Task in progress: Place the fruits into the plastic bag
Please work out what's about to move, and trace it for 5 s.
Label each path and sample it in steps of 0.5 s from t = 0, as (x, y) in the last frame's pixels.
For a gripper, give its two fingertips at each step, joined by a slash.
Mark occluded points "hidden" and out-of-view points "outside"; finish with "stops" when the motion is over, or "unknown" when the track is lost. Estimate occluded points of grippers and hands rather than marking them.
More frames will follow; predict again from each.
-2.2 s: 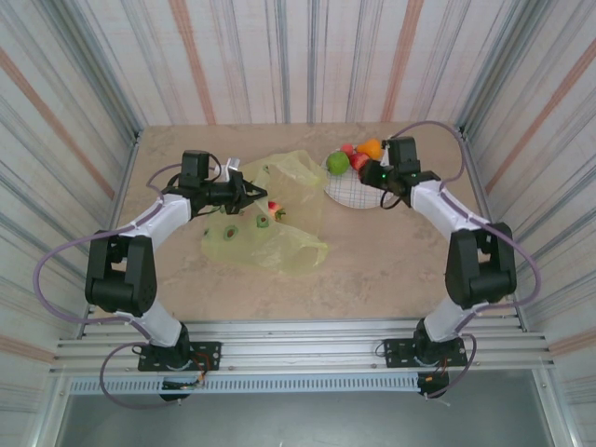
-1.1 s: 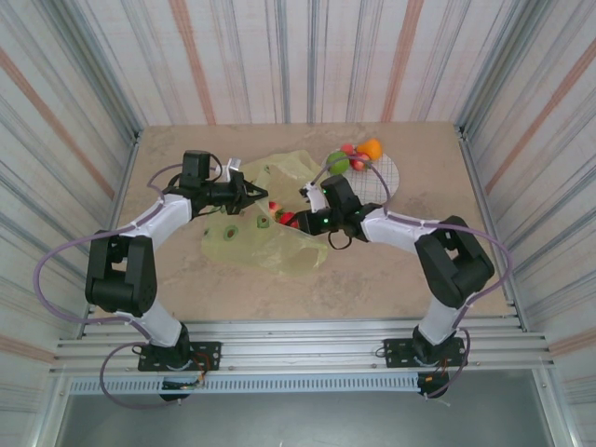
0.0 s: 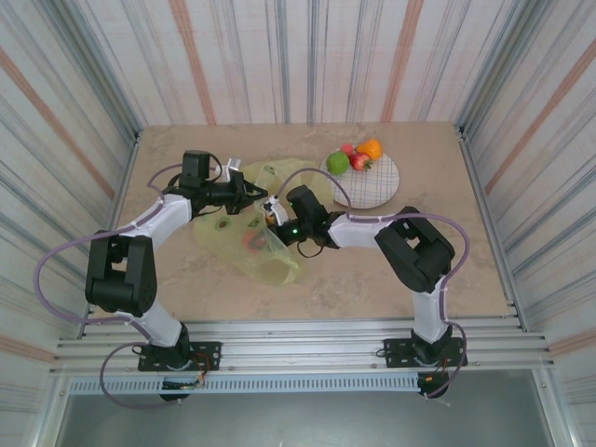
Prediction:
large green fruit: (338, 163) (338, 163) (338, 163) (338, 163) (338, 163) (338, 163) (338, 163) (338, 163) (339, 164) (340, 164) (350, 165)
robot's right gripper: (250, 246)/(260, 242) (249, 242)/(262, 238) (269, 228)/(283, 225) (291, 221)/(304, 216) (319, 198)/(332, 193) (354, 165)/(373, 170) (335, 160)/(358, 158) (330, 157)/(352, 151) (329, 163)/(348, 157) (329, 164)/(346, 159) (340, 166)/(359, 163)

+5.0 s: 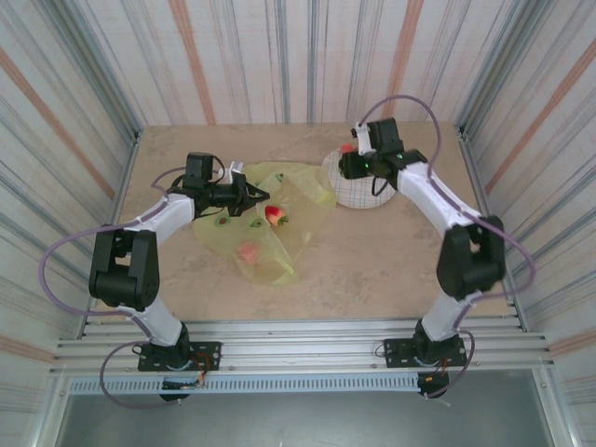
large green fruit: (350, 165) (320, 217) (292, 226) (287, 206) (282, 197) (280, 193) stops
robot's right gripper: (340, 166)/(359, 162) (311, 221)/(327, 210) (285, 230)/(300, 220) (278, 202)/(296, 197) (274, 189)/(293, 185) (271, 189)/(289, 187) (267, 192)/(289, 189) (271, 195)/(294, 191) (279, 220)/(298, 211) (306, 215)/(326, 206) (363, 167)/(388, 171)

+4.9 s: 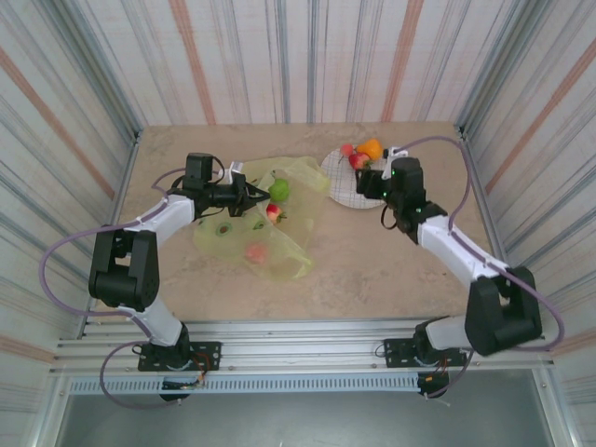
red pomegranate-like fruit: (359, 161) (359, 161) (360, 161) (360, 161) (357, 166) (354, 171) (339, 212) (295, 226) (275, 241) (262, 241) (258, 243)
robot's right gripper: (357, 172)/(381, 174) (365, 163)/(386, 173) (355, 160)/(374, 170) (352, 160)/(368, 169) (353, 161)/(366, 168) (353, 169)/(366, 176) (334, 217)/(349, 217) (292, 232)/(306, 229) (268, 245)/(280, 241) (251, 239)/(263, 236) (254, 239)/(270, 235)

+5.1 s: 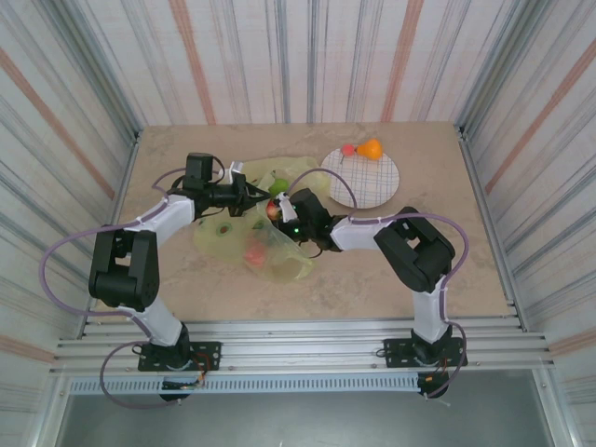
robot's right gripper: (255, 237)/(271, 233) (267, 230)/(284, 227) (290, 222)/(308, 218) (322, 200)/(344, 195) (366, 178)/(391, 181) (384, 173)/(408, 180) (383, 154)/(405, 163) (368, 148)/(389, 156) (364, 140)/(383, 149) (362, 140)/(380, 149) (362, 143)/(378, 152)

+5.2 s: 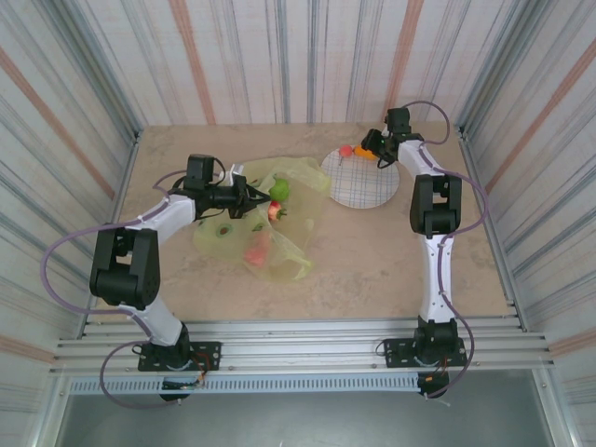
orange pear: (368, 150) (360, 174) (353, 197) (322, 213) (287, 226) (267, 230) (258, 235) (274, 228) (290, 222) stops
robot's right gripper: (363, 143)/(377, 151) (365, 148)/(380, 156) (353, 186)/(368, 192) (312, 220)/(328, 219) (280, 221)/(296, 217) (259, 219)/(273, 217) (253, 222)/(269, 221) (267, 210)/(285, 210) (281, 215)/(300, 214) (303, 218)/(324, 216) (308, 227)/(326, 230)

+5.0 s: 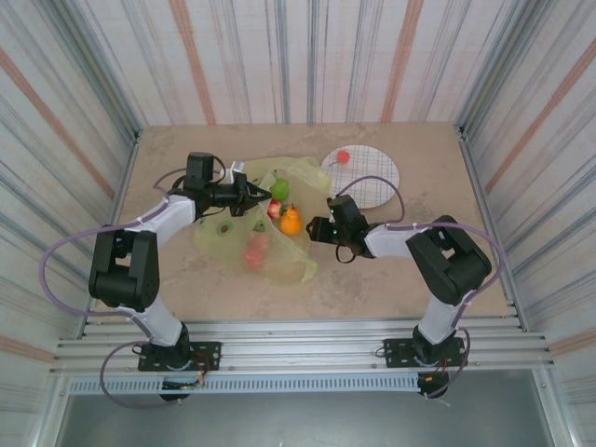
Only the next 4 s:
yellow-green plastic bag: (263, 219) (263, 219) (276, 207) (273, 205) (274, 196) (273, 193) (273, 193) (280, 199) (287, 202)
red apple: (254, 259) (254, 259) (271, 256) (277, 252) (276, 252) (278, 248) (277, 246) (278, 246) (289, 243)
red pomegranate-like fruit: (257, 244) (257, 244) (281, 247) (292, 236) (285, 234) (282, 230) (286, 234) (292, 237) (297, 234)
orange pear: (291, 222) (291, 222) (288, 217) (298, 225) (279, 215) (277, 212) (284, 215) (297, 220) (299, 219)
red-yellow fruit with green leaves: (275, 209) (275, 209) (281, 197) (292, 200) (275, 195) (274, 194) (281, 198) (291, 204) (291, 202)
robot's left gripper: (271, 196)/(271, 196) (271, 196)/(271, 196) (254, 184)/(254, 184) (242, 173)/(242, 173) (240, 172)/(240, 172) (240, 172)/(240, 172) (239, 172)/(239, 172) (231, 168)/(231, 168) (252, 182)/(252, 182)
robot's right gripper: (308, 227)/(325, 230) (306, 213)/(306, 213) (310, 189)/(310, 189) (311, 210)/(311, 210) (305, 183)/(305, 183) (302, 177)/(302, 177) (301, 177)/(301, 177) (308, 195)/(311, 196) (320, 187)/(334, 191)

